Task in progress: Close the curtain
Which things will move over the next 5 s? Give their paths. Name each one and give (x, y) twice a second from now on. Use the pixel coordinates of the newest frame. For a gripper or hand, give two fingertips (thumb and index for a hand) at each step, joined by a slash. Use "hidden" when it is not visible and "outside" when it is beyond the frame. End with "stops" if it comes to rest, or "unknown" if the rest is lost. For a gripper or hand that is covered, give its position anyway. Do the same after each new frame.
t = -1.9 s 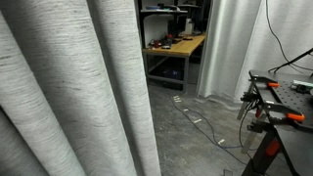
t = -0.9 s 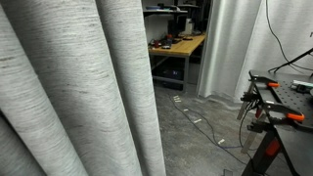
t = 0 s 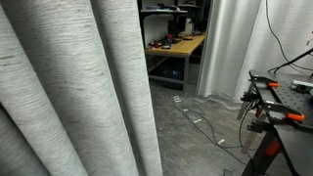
grey curtain: (78, 88) (75, 88) (76, 88) (78, 88) (79, 88) (79, 88) (75, 88) (70, 90) (72, 89) (76, 88) (77, 88)
white VR controller: hidden (302, 30) (295, 29) (289, 26) hidden hidden hidden hidden hidden hidden hidden
human hand: outside (300, 28)/(292, 26) (295, 27)/(287, 25) (289, 24)/(282, 22) outside outside outside outside outside outside outside

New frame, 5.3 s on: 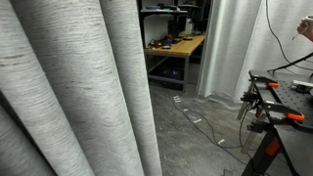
grey curtain: (77, 88) (73, 88) (69, 88) (72, 87) (79, 87) (81, 86) (84, 86) (86, 85) (88, 85) (88, 84) (85, 85)

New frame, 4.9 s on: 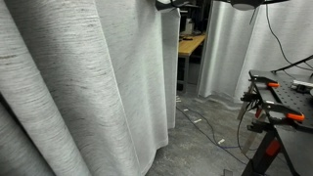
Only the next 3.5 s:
grey curtain: (87, 85) (82, 86) (79, 87) (79, 88) stops
robot gripper: outside outside (131, 7)/(134, 14) (136, 11)/(141, 19) outside outside outside outside

